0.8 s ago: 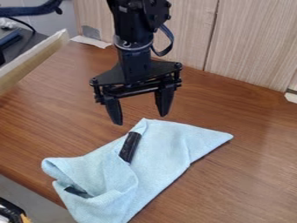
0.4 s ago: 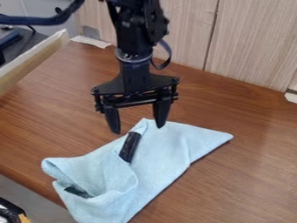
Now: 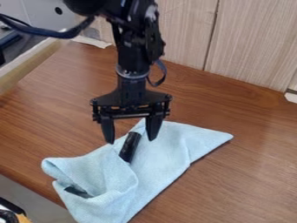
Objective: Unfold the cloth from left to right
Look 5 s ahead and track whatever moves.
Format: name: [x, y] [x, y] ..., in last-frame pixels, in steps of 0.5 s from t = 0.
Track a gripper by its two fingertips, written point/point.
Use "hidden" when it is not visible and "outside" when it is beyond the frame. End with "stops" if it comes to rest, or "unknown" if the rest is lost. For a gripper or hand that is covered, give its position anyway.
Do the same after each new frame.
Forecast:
light blue cloth: [131, 167] [131, 167] [125, 167] [125, 168] [127, 169] [134, 168] [139, 170] [144, 175] [146, 177] [149, 178] [152, 179]
black robot gripper: [110, 144]/[151, 141] [110, 152]/[148, 151] [122, 155]/[136, 152] [128, 150]/[138, 149] [147, 145]/[155, 145] [187, 147]/[194, 147] [217, 177]/[227, 178] [226, 201]/[237, 203] [222, 210]/[246, 216] [215, 193]/[257, 202] [213, 167]/[264, 174]

